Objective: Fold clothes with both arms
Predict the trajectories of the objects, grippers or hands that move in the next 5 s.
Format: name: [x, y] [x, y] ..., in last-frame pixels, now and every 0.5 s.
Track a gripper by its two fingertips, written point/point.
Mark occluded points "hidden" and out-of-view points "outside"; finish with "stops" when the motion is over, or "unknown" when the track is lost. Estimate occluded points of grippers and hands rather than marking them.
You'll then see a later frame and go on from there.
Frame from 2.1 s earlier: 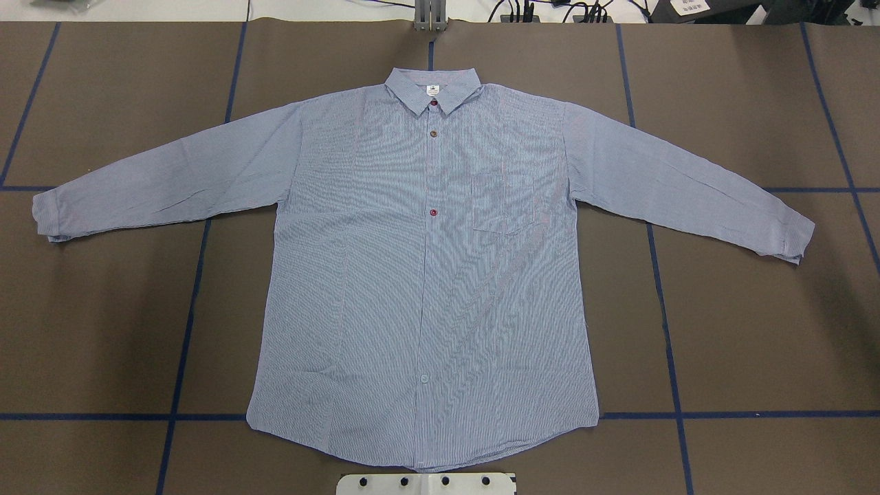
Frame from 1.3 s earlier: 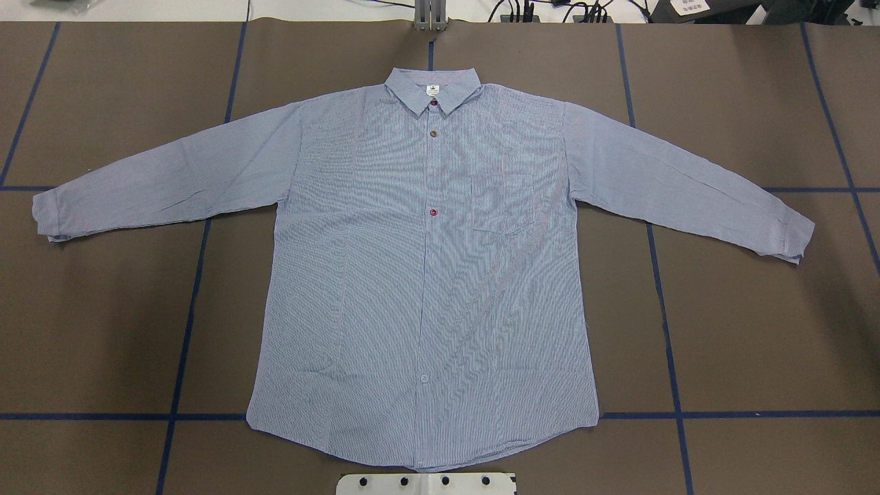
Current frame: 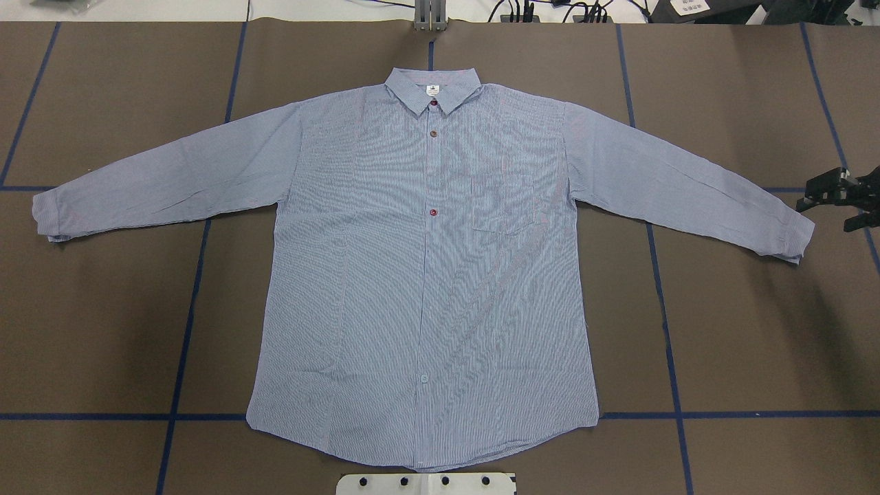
light blue striped shirt: [425, 258] [425, 258] [425, 258] [425, 258] [425, 258] [424, 258] [412, 260] [403, 263] stops
robot's right gripper: [804, 207]/[850, 225] [781, 221]/[821, 245] [782, 233]/[819, 257] [781, 237]/[815, 259] [787, 245]/[798, 253] [767, 226]/[768, 226] [637, 161]/[638, 161] [506, 128]/[507, 129] [419, 116]/[420, 116] [396, 130]/[397, 131] [383, 138]/[385, 139]

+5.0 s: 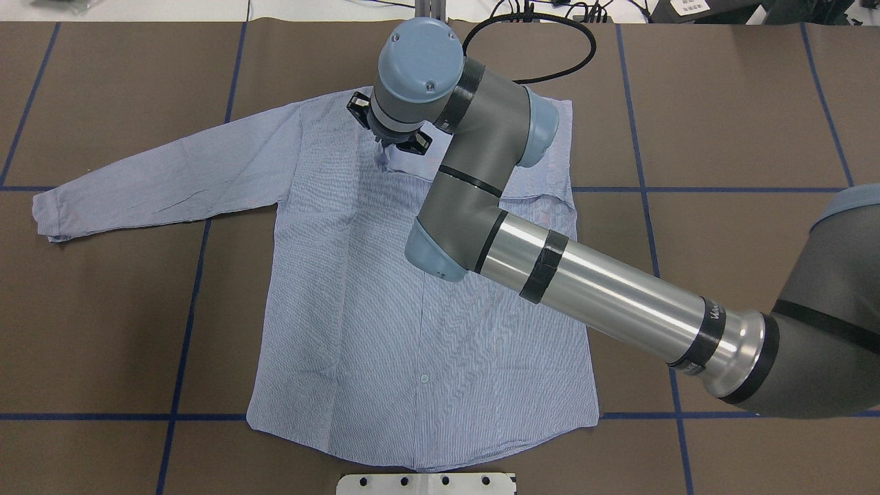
robot's left gripper: outside outside outside outside/[34, 193] outside/[38, 221] [16, 241]/[53, 233] [28, 242]/[63, 235] [37, 230]/[67, 224] [40, 231]/[64, 226] [57, 225]/[58, 224] [112, 168]/[112, 168]
robot's right gripper: [382, 138]/[385, 139] [344, 125]/[381, 151] [388, 100]/[432, 133] [445, 106]/[489, 134] [462, 114]/[506, 142] [464, 116]/[508, 144] [469, 120]/[513, 147] [468, 123]/[512, 150] [465, 125]/[509, 152] [458, 128]/[503, 155] [482, 119]/[527, 143]

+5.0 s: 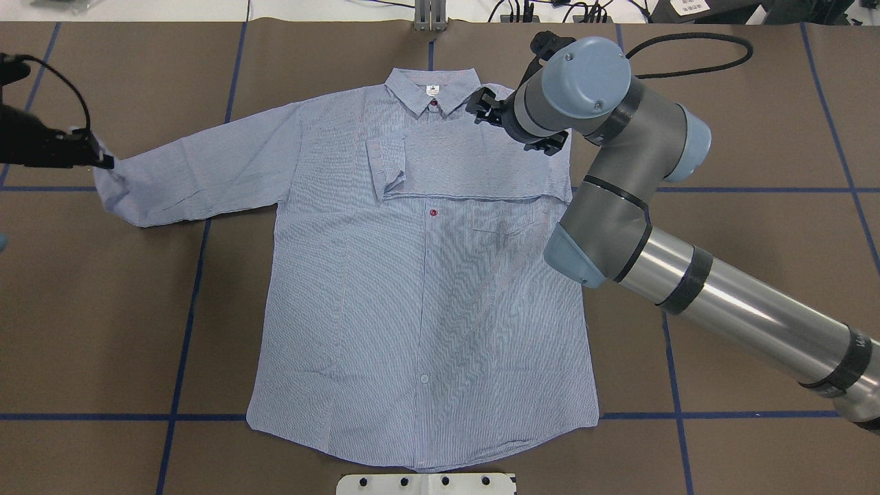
light blue striped shirt: [406, 265] [416, 267] [423, 271] stops
robot's left gripper: [113, 167]/[113, 167] [274, 116]/[275, 116] [428, 127]/[428, 127] [482, 152]/[483, 151] [496, 167]/[506, 161] [476, 182]/[519, 153] [391, 198]/[432, 173] [339, 180]/[379, 162] [326, 182]/[365, 165] stops
robot's right gripper: [482, 119]/[527, 143] [563, 105]/[609, 125] [649, 102]/[698, 116] [659, 106]/[709, 119] [663, 108]/[712, 121] [642, 126]/[688, 143] [577, 222]/[619, 250] [567, 353]/[611, 385] [568, 396]/[612, 428] [562, 402]/[604, 432] [566, 401]/[603, 428]

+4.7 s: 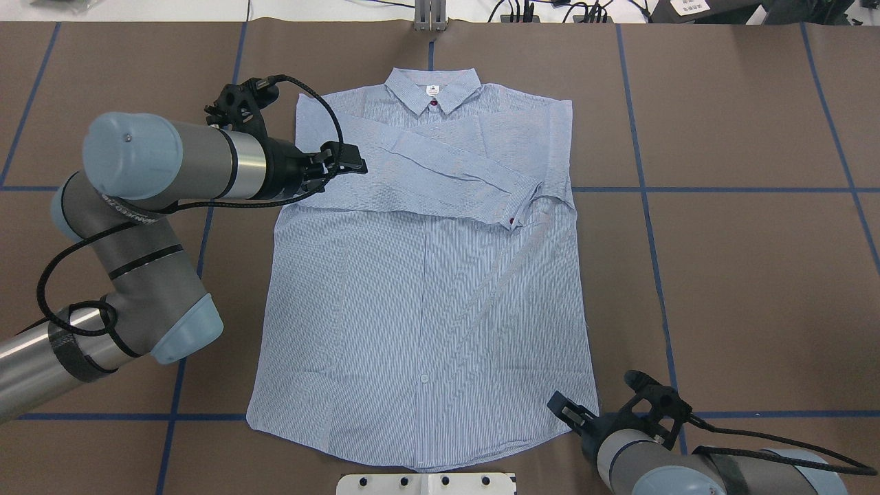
robot's left gripper: [325, 184]/[365, 167] [326, 184]/[365, 167] [327, 185]/[366, 168] [306, 212]/[345, 192] [280, 317]/[325, 297] [257, 375]/[302, 352] [244, 416]/[286, 396] [246, 420]/[281, 402] [250, 417]/[276, 405] [263, 410]/[264, 410] [259, 390]/[259, 390]
robot's right gripper: [562, 401]/[602, 430] [569, 401]/[603, 426] [583, 410]/[589, 414] [582, 409]/[582, 409] [582, 405]/[583, 406] [580, 405]/[581, 406] [579, 405]/[580, 406] [579, 405]/[579, 406] [578, 405]/[579, 406] [576, 402]/[577, 403] [578, 374]/[578, 375]

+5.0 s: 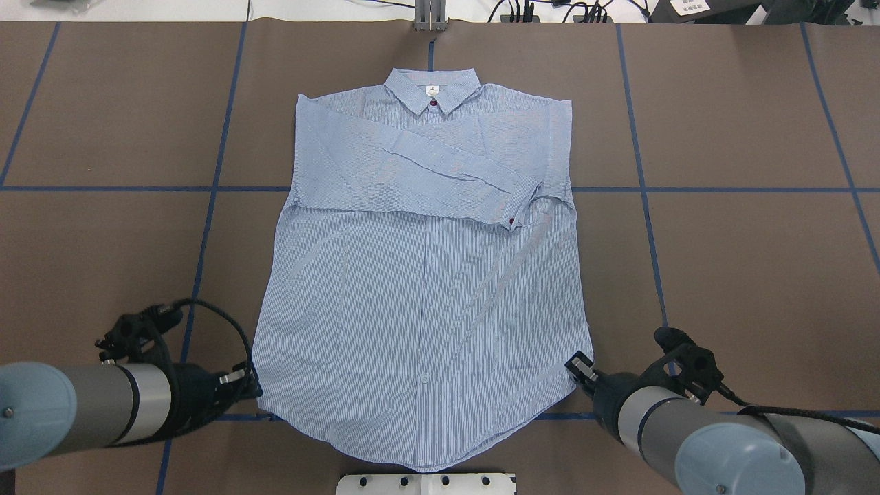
light blue striped shirt: [428, 271] [431, 219] [432, 189] [432, 183] [431, 179] [430, 174] stops
robot's left gripper: [259, 389]/[260, 389] [289, 265]/[289, 264] [279, 173]/[279, 173] [276, 158]/[276, 158] [291, 138]/[292, 137] [303, 113]/[304, 112] [300, 107]/[301, 107] [290, 108]/[309, 89] [272, 94]/[302, 64] [261, 102]/[292, 72] [249, 108]/[280, 77]
robot's right gripper: [578, 374]/[579, 374] [594, 285]/[595, 286] [599, 198]/[599, 199] [591, 157]/[592, 158] [577, 134]/[577, 135] [566, 129]/[566, 130] [566, 130]/[567, 130] [560, 106]/[570, 118] [561, 68]/[590, 105] [555, 80]/[584, 117] [558, 151]/[590, 188]

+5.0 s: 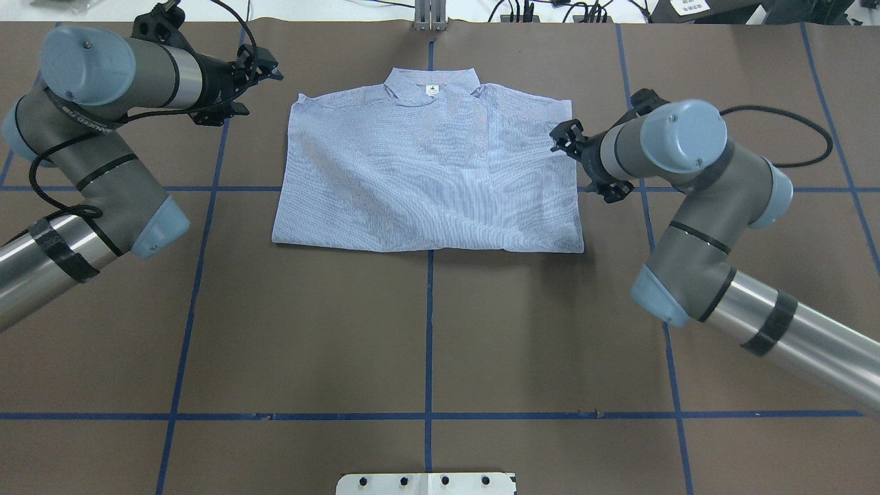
light blue striped shirt: [429, 169] [429, 169] [429, 169] [430, 170] [430, 172] [473, 228] [520, 332] [525, 344] stops
robot's left gripper: [249, 108]/[280, 77] [248, 109]/[279, 77] [247, 108]/[278, 76] [246, 107]/[277, 75] [246, 106]/[277, 74] [247, 111]/[279, 77] [260, 155]/[293, 122] [286, 241]/[319, 210] [310, 295]/[340, 269] [323, 312]/[350, 289] [330, 320]/[354, 301]
robot's right gripper: [558, 152]/[590, 189] [572, 216]/[605, 251] [567, 230]/[594, 261] [571, 240]/[580, 251] [578, 243]/[579, 243] [598, 340]/[598, 340] outside [602, 407]/[653, 449] [575, 281]/[621, 324] [578, 270]/[623, 310] [580, 268]/[625, 308]

